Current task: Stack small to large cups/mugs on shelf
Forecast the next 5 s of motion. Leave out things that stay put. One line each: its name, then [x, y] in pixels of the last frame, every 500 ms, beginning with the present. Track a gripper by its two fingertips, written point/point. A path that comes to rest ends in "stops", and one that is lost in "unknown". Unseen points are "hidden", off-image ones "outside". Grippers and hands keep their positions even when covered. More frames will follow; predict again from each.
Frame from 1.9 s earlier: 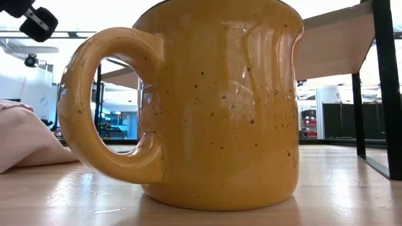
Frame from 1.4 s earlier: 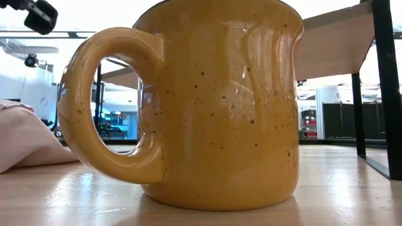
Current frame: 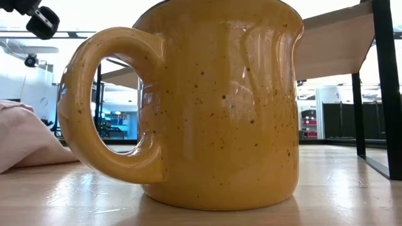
yellow speckled mug: [199, 104] [199, 104] [199, 104] [199, 104] [208, 106] [236, 83] [276, 28] [292, 2] [293, 0] [296, 0] [303, 0]
robot's left gripper: outside outside outside outside outside outside outside [58, 2]/[58, 2] [63, 6]/[63, 6] [65, 9]/[65, 9] [67, 10]/[67, 10]
robot's right gripper: outside outside/[209, 25] [195, 39]/[208, 70] [156, 93]/[174, 106] [169, 125]/[183, 129] [177, 111]/[178, 112] outside outside outside outside outside

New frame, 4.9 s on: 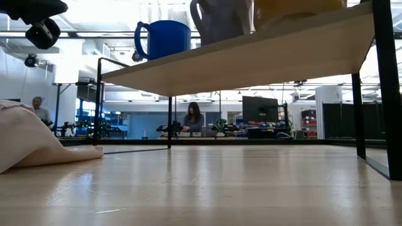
yellow speckled mug: [299, 0] [317, 0] [316, 0] [315, 0] [315, 0] [312, 0] [312, 0] [310, 0] [310, 0] [312, 0] [316, 0]
robot's right gripper: outside outside outside outside/[298, 1] [302, 12]/[301, 13] outside/[292, 4] outside outside outside [243, 9]/[243, 9] [248, 13]/[248, 13]

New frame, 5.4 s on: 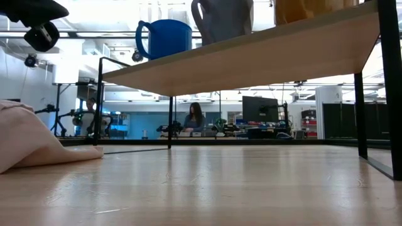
robot's left gripper: [68, 14]/[68, 14] [68, 14]/[68, 14] [66, 13]/[66, 13] [63, 11]/[63, 11] [61, 10]/[61, 10] [61, 10]/[61, 10] [60, 5]/[60, 5] outside outside outside outside
robot's right gripper: [255, 8]/[255, 9] outside outside outside [314, 36]/[314, 36] [304, 35]/[304, 35] [311, 30]/[311, 30] outside outside outside outside

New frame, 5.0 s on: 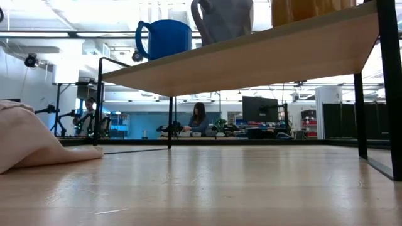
robot's left gripper: outside outside outside outside outside outside outside outside outside outside [98, 33]/[98, 33]
robot's right gripper: outside outside outside outside outside outside outside outside outside outside [302, 36]/[302, 36]

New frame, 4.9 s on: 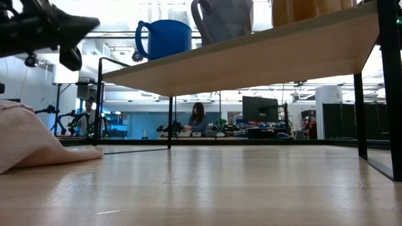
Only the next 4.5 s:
robot's left gripper: [95, 21]/[95, 21] [102, 61]/[102, 61] [104, 71]/[104, 71] stops
robot's right gripper: [305, 30]/[305, 30] [293, 76]/[293, 76] [290, 92]/[290, 92] stops

